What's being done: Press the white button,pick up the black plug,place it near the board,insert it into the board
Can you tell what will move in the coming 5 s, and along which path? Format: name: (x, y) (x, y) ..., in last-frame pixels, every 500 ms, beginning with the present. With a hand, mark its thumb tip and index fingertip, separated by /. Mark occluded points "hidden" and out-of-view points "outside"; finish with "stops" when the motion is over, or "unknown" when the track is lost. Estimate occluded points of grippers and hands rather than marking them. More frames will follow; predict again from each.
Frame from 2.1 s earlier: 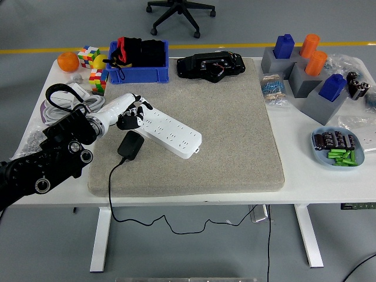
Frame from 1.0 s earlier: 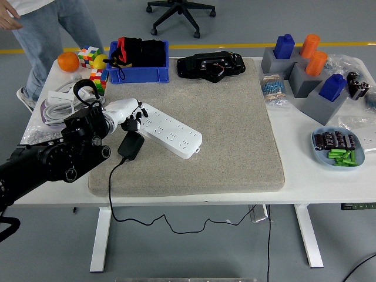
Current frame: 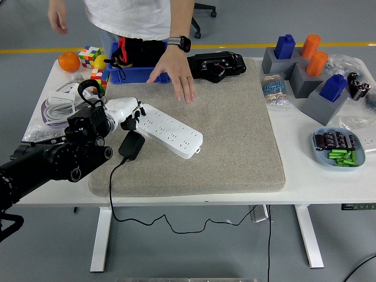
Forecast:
black plug adapter: (131, 145) (131, 145) (131, 145) (131, 145) (131, 145) (133, 144) (138, 142) (136, 146) stops
white and black robot hand: (138, 112)/(145, 115) (137, 107)/(143, 105) (134, 119)/(132, 105) (141, 144)/(124, 120) (139, 152)/(123, 125) (138, 157)/(128, 130) (146, 149)/(137, 128) (149, 131)/(146, 116) (138, 143)/(139, 124) (155, 139)/(132, 108) (163, 140)/(140, 118)
human hand on the left: (65, 28)/(65, 33) (103, 7)/(100, 11) (117, 16)/(115, 21) (113, 21)/(112, 26) (115, 24)/(114, 29) (116, 23)/(115, 28) (116, 24)/(115, 30) (116, 26)/(115, 31) (117, 25)/(116, 31) (117, 29)/(116, 34) (116, 29)/(115, 34)
human hand on the right: (149, 82)/(179, 99) (150, 107)/(185, 127) (149, 107)/(188, 126) stops

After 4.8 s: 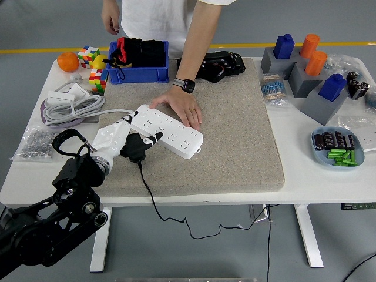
white and black robot hand: (162, 135)/(137, 112) (166, 149)/(145, 126) (154, 143)/(133, 123) (146, 144)/(128, 126) (145, 147)/(132, 132) (145, 147)/(142, 132) (134, 136)/(139, 123) (142, 133)/(132, 112) (153, 138)/(130, 115) (148, 153)/(130, 125) (144, 161)/(133, 129)
human hand on the left: (117, 30)/(115, 35) (116, 26)/(115, 32) (114, 26)/(113, 32) (103, 33)/(99, 41) outside outside (65, 19)/(49, 33) (60, 18)/(46, 31) (58, 20)/(47, 32) (63, 26)/(55, 37) (70, 28)/(63, 36)
human hand on the right: (150, 107)/(189, 126) (150, 107)/(189, 126) (153, 107)/(186, 125) (158, 119)/(185, 138) (162, 126)/(187, 145) (170, 121)/(194, 138) (167, 114)/(187, 128) (143, 123)/(159, 142) (136, 129)/(152, 152) (150, 118)/(179, 137) (157, 111)/(193, 128)

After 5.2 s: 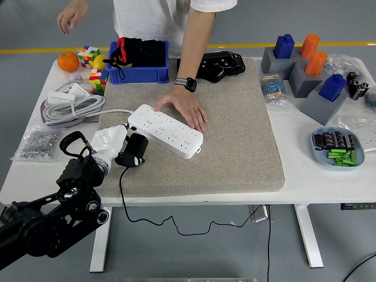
black plug adapter: (136, 147) (135, 147) (135, 148) (137, 140) (145, 129) (156, 127) (155, 130) stops
white and black robot hand: (144, 160)/(135, 129) (145, 155)/(136, 130) (143, 155)/(135, 133) (146, 146)/(138, 125) (154, 135)/(146, 113) (165, 134)/(159, 113) (164, 137)/(158, 116) (161, 139)/(156, 118) (162, 140)/(157, 116) (170, 134)/(158, 100) (174, 135)/(158, 101)
human hand on the left: (72, 28)/(67, 34) (75, 26)/(71, 32) (76, 28)/(73, 34) (99, 39)/(96, 44) (122, 39)/(115, 46) stops

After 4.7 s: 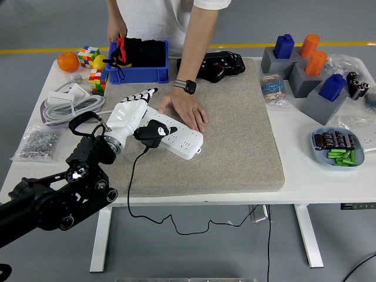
white and black robot hand: (176, 129)/(157, 89) (173, 140)/(158, 110) (172, 143)/(161, 120) (170, 137)/(161, 117) (153, 114)/(141, 96) (110, 62)/(96, 48) (36, 43)/(20, 32) outside outside outside outside
human hand on the left: (124, 39)/(116, 47) (124, 39)/(117, 47) (125, 39)/(117, 47) (116, 40)/(111, 47) (102, 42)/(100, 47) outside outside outside outside outside outside
human hand on the right: (161, 113)/(193, 129) (161, 113)/(194, 129) (161, 113)/(194, 129) (160, 113)/(192, 129) (121, 76)/(143, 88) (47, 2)/(49, 6) outside outside outside outside outside

